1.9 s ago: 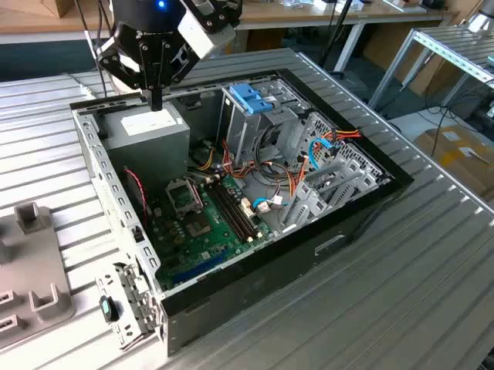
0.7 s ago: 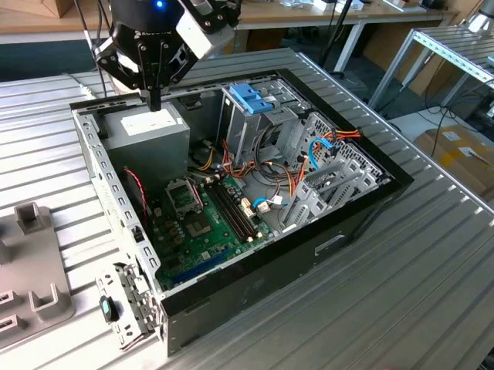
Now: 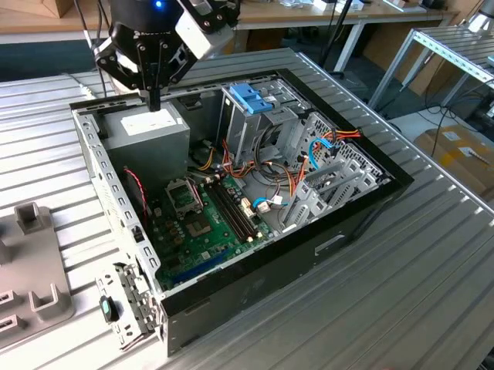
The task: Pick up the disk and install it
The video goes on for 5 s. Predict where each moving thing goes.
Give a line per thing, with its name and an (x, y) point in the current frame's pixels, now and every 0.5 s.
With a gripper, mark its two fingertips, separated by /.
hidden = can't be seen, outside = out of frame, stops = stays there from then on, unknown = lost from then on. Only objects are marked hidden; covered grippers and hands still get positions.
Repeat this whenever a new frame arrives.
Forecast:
gripper: (156, 110)/(156, 110) (153, 111)/(153, 111) (148, 112)/(147, 112) (143, 113)/(143, 113) (139, 114)/(138, 114) (133, 115)/(133, 115) (128, 116)/(128, 116) (126, 117)/(125, 117) stops

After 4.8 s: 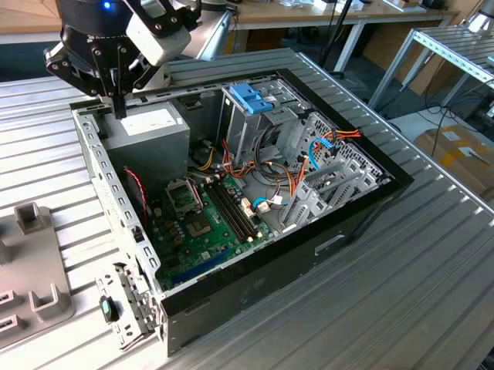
gripper: (123, 117)/(122, 117) (121, 118)/(121, 118) (120, 118)/(119, 118) (119, 118)/(118, 118) (118, 118)/(117, 119) (116, 119)/(116, 119) (115, 119)/(114, 119) (113, 120)/(113, 120) (112, 120)/(111, 120) (109, 120)/(109, 120) (106, 121)/(106, 121)

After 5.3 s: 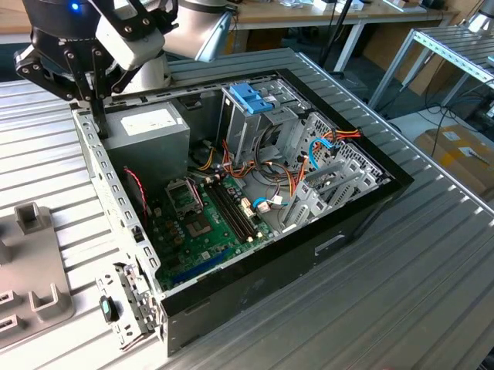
gripper: (104, 122)/(103, 122) (97, 123)/(97, 123) (93, 124)/(93, 124) (91, 124)/(91, 125) (91, 125)/(90, 125) (91, 125)/(90, 125) (89, 125)/(88, 125) (86, 126)/(85, 126) (80, 127)/(80, 127) (74, 129)/(73, 129) (67, 130)/(67, 130)

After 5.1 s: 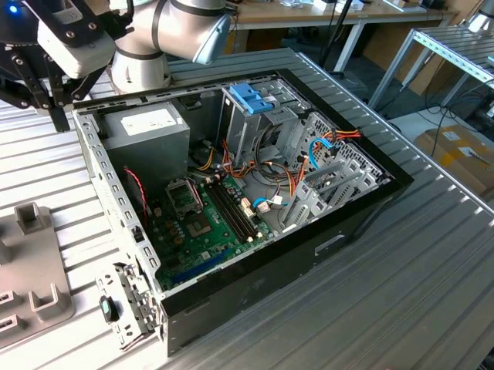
gripper: (65, 131)/(65, 131) (57, 133)/(56, 133) (49, 134)/(48, 135) (43, 136)/(42, 136) (37, 137)/(36, 137) (27, 140)/(26, 140) (20, 141)/(19, 141) (12, 143)/(11, 143) (6, 144)/(6, 144) outside outside

